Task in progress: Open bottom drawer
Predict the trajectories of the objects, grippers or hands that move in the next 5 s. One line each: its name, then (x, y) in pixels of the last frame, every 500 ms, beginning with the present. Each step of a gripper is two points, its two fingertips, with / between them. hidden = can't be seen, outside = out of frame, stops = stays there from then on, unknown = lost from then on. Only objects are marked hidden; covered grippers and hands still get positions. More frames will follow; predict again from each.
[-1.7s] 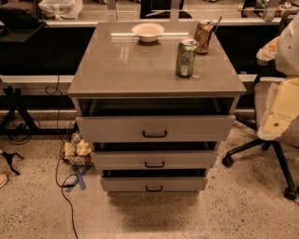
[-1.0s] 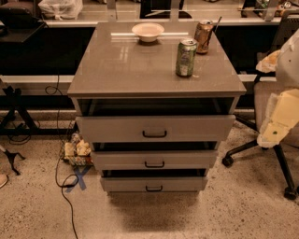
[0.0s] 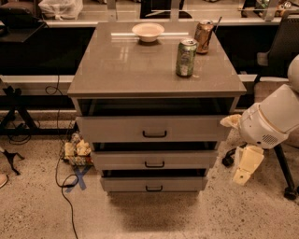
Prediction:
robot gripper: (221, 122)/(238, 183) (216, 139)/(231, 193) (209, 155)/(221, 205) (200, 170)/(209, 217) (197, 174)/(203, 219) (196, 173)/(201, 213) (194, 172)/(199, 210) (190, 173)/(197, 210) (187, 173)/(194, 210) (183, 174)/(190, 211) (182, 172)/(189, 209)

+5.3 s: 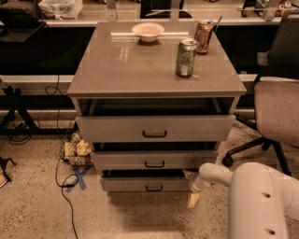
grey drawer with black handle: (154, 181) (154, 181) (154, 181) (154, 182) (154, 187) (154, 192) (154, 192) (154, 192) (154, 193) stops
robot gripper: (183, 171)/(190, 207) (186, 171)/(191, 203) (188, 174)/(191, 197) (189, 176)/(189, 191) (193, 179)/(193, 204) (196, 180)/(197, 220) (195, 183)/(198, 222) (193, 189)/(197, 225) (192, 196)/(193, 218) (191, 201)/(192, 214) (191, 201)/(192, 214)

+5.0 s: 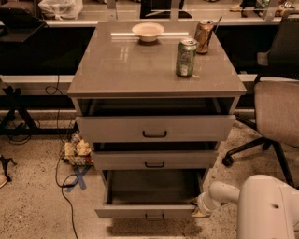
grey drawer with black handle: (154, 195) (154, 197) (154, 198) (154, 198) (154, 198) (154, 198) (154, 198) (154, 201) (154, 204) (154, 207) (154, 207)
robot gripper: (191, 201)/(192, 214) (192, 204)/(193, 217) (194, 206)/(194, 220) (194, 204)/(196, 227) (192, 202)/(197, 233) (188, 201)/(197, 237) (185, 205)/(194, 237) (185, 212)/(190, 235) (188, 218)/(192, 235) (190, 223)/(193, 236) (190, 222)/(193, 236)

